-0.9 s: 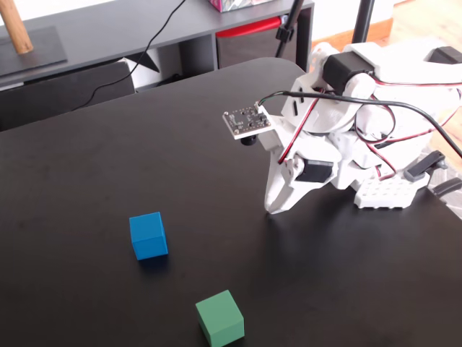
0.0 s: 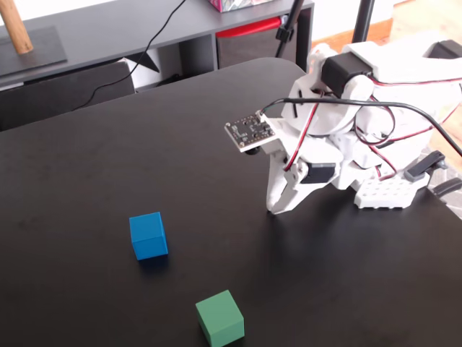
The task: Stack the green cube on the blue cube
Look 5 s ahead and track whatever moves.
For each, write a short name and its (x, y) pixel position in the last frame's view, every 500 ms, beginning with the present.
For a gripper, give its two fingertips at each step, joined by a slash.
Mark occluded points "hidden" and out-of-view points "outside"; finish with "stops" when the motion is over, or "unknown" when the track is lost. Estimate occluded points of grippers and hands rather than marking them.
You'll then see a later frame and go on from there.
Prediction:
green cube: (220, 319) (220, 319) (220, 319) (220, 319) (220, 319) (220, 319) (220, 319) (223, 317) (222, 286) (186, 229) (142, 205)
gripper: (275, 211)/(275, 211) (284, 206)/(284, 206) (272, 225)/(274, 226) (232, 272)/(269, 326) (198, 283)/(234, 346) (214, 297)/outside (215, 311)/outside (220, 320)/(228, 338) (228, 296)/(236, 314) (185, 228)/(190, 245) (136, 215)/(137, 231)

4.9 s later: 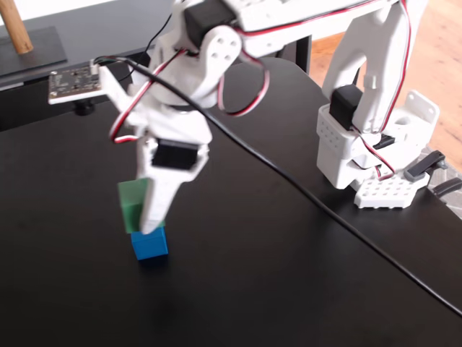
green cube: (142, 205) (142, 208) (141, 212) (136, 219) (132, 225) (128, 230) stops
blue cube: (149, 236) (149, 236) (149, 236) (149, 240) (149, 244) stops
gripper: (143, 212)/(144, 228) (133, 216)/(134, 231) (140, 218)/(142, 233) (141, 223)/(143, 254) (140, 222)/(143, 267) (140, 219)/(144, 265) (150, 176)/(156, 220) (209, 166)/(209, 167) (240, 188)/(240, 188) (259, 207)/(259, 207) (272, 210)/(272, 210)

